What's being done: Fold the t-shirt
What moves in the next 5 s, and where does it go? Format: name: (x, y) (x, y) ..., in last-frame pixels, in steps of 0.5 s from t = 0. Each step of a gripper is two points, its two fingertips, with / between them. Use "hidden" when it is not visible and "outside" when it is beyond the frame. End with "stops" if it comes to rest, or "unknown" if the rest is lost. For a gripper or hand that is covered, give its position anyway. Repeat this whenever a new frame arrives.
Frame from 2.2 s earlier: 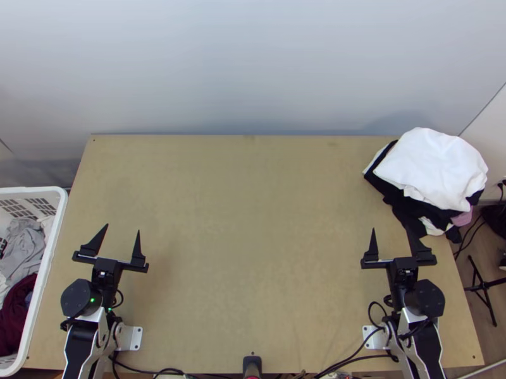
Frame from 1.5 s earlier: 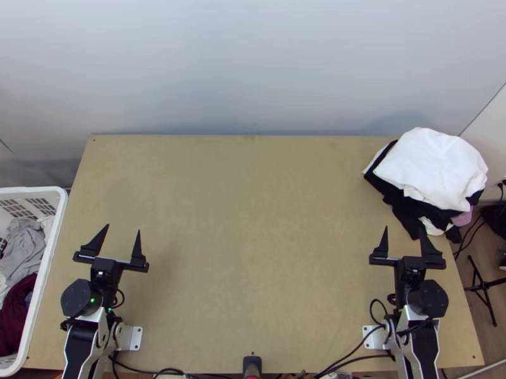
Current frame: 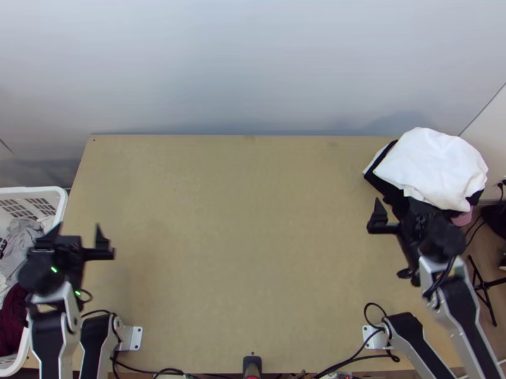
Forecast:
maroon t-shirt: (13, 314) (13, 314) (13, 314) (13, 314) (13, 309) (17, 282) (21, 255) (133, 229) (215, 228) (221, 235) (221, 235)
robot's left gripper: (66, 221)/(103, 223) outside/(33, 249) outside/(4, 294) outside/(10, 308) (12, 317)/(23, 316) (8, 302)/(8, 302) (3, 242)/(3, 242) (114, 172)/(114, 172) (211, 217)/(227, 237) (168, 228)/(187, 247) (136, 240)/(156, 257)
robot's right gripper: (374, 198)/(409, 197) (371, 189)/(407, 189) (362, 175)/(399, 172) (358, 160)/(396, 158) (352, 147)/(390, 144) (352, 144)/(390, 141) (360, 153)/(397, 152) (392, 181)/(430, 186) (414, 219)/(451, 229) (378, 234)/(413, 236) (310, 252)/(335, 238)

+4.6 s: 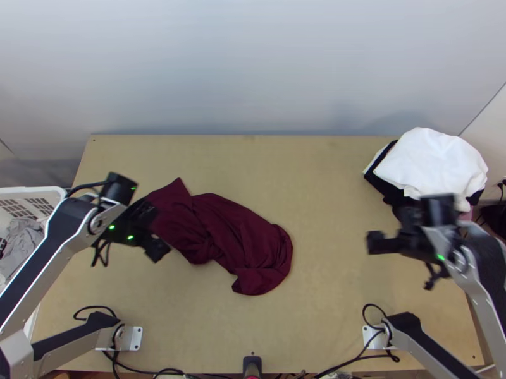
maroon t-shirt: (221, 235) (221, 235) (221, 235) (221, 235) (225, 226) (272, 178) (401, 137) (349, 166) (295, 183) (301, 200) (308, 217)
robot's left gripper: (154, 234)/(174, 252) (135, 237)/(155, 253) (127, 235)/(150, 250) (116, 242)/(141, 254) (125, 240)/(148, 253) (128, 228)/(151, 242) (133, 215)/(156, 229) (137, 210)/(160, 224) (161, 206)/(181, 224) (189, 214)/(207, 234) (196, 218)/(213, 239)
robot's right gripper: (363, 238)/(396, 236) (299, 250)/(323, 235) (269, 238)/(288, 224) (267, 228)/(275, 221) (271, 210)/(271, 210) (331, 93)/(331, 93) (475, 10)/(475, 10) (381, 33)/(381, 33) (324, 21)/(324, 21) (323, 105)/(323, 105) (407, 163)/(407, 163)

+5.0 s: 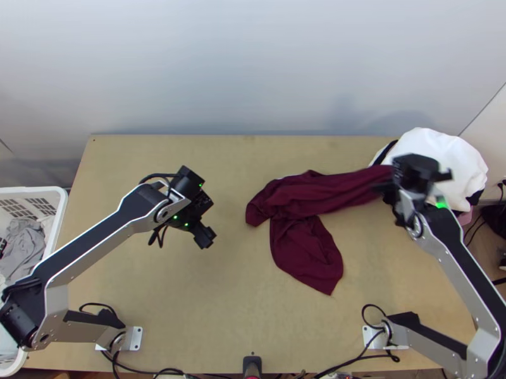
maroon t-shirt: (308, 217) (312, 219) (313, 220) (313, 220) (314, 216) (313, 211) (256, 187) (222, 189) (246, 223) (250, 238) (250, 242)
robot's left gripper: (196, 218)/(213, 239) (256, 232)/(267, 258) (295, 249)/(302, 274) (301, 269)/(303, 277) (304, 265)/(304, 265) (265, 219)/(265, 219) (147, 141)/(147, 141) (104, 135)/(104, 135) (156, 211)/(156, 211) (179, 268)/(181, 271) (170, 260)/(183, 275)
robot's right gripper: (407, 163)/(407, 163) (417, 184)/(417, 184) (417, 183)/(417, 183) (412, 178)/(412, 178) (416, 175)/(416, 175) (421, 173)/(421, 173) (413, 150)/(413, 150) (381, 160)/(381, 160) (374, 240)/(374, 240) (370, 272)/(374, 266) (346, 243)/(367, 230)

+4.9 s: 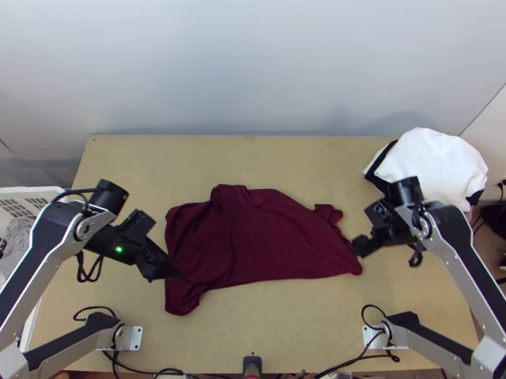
maroon t-shirt: (250, 242) (250, 242) (250, 242) (250, 242) (250, 242) (251, 240) (254, 237) (260, 232) (267, 228) (273, 224) (276, 221)
robot's left gripper: (173, 262)/(185, 277) (161, 255)/(177, 269) (156, 260)/(173, 273) (154, 264)/(172, 278) (153, 269)/(171, 283) (153, 269)/(171, 283) (150, 276)/(168, 295) (159, 279)/(174, 302) (171, 277)/(186, 299) (181, 270)/(196, 292) (198, 277)/(210, 301)
robot's right gripper: (350, 248)/(371, 234) (307, 209)/(326, 196) (270, 189)/(286, 177) (258, 189)/(271, 178) (256, 197)/(265, 188) (260, 195)/(261, 194) (269, 175)/(269, 175) (281, 158)/(281, 158) (295, 150)/(295, 150) (313, 140)/(313, 140) (325, 138)/(325, 138)

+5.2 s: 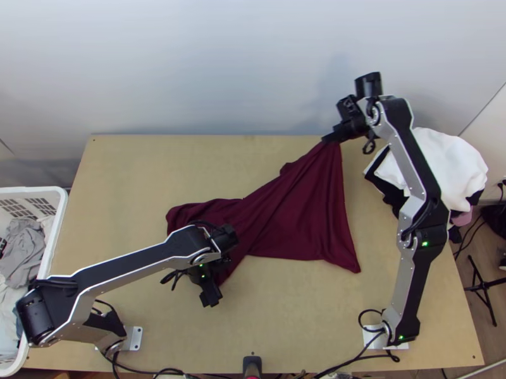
maroon t-shirt: (277, 220) (280, 219) (281, 218) (281, 218) (281, 218) (281, 218) (281, 218) (281, 218) (281, 217) (281, 210) (262, 192)
robot's left gripper: (199, 276)/(211, 301) (199, 259)/(212, 281) (214, 254)/(229, 274) (208, 255)/(222, 275) (211, 265)/(221, 282) (212, 264)/(219, 275) (211, 262)/(221, 277) (213, 265)/(220, 275) (215, 264)/(215, 264) (184, 226)/(184, 226) (100, 164)/(100, 164)
robot's right gripper: (333, 134)/(333, 134) (344, 134)/(344, 134) (349, 135)/(349, 135) (351, 136)/(351, 135) (350, 136)/(350, 136) (350, 136)/(350, 136) (348, 137)/(348, 137) (346, 137)/(346, 137) (346, 139)/(346, 139) (358, 133)/(358, 133) (362, 123)/(362, 123)

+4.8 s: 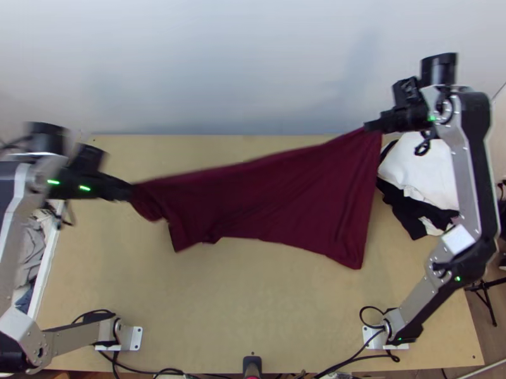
maroon t-shirt: (278, 200) (239, 179) (244, 185) (255, 204) (254, 226) (245, 224) (242, 212) (237, 177) (243, 169) (241, 192) (237, 220)
robot's left gripper: (134, 188)/(134, 188) (68, 129)/(68, 129) (33, 109)/(33, 109) (49, 162)/(49, 162) (35, 172)/(35, 172) (58, 169)/(58, 169) (115, 154)/(115, 154) (96, 114)/(96, 114) (23, 131)/(23, 131) outside (60, 149)/(60, 149)
robot's right gripper: (375, 122)/(375, 122) (364, 118)/(364, 118) (423, 111)/(423, 111) (492, 142)/(492, 142) (494, 153)/(494, 153) (422, 150)/(422, 150) (358, 139)/(359, 139) (365, 90)/(365, 90) (434, 88)/(434, 88) (497, 118)/(497, 118) (408, 119)/(408, 119)

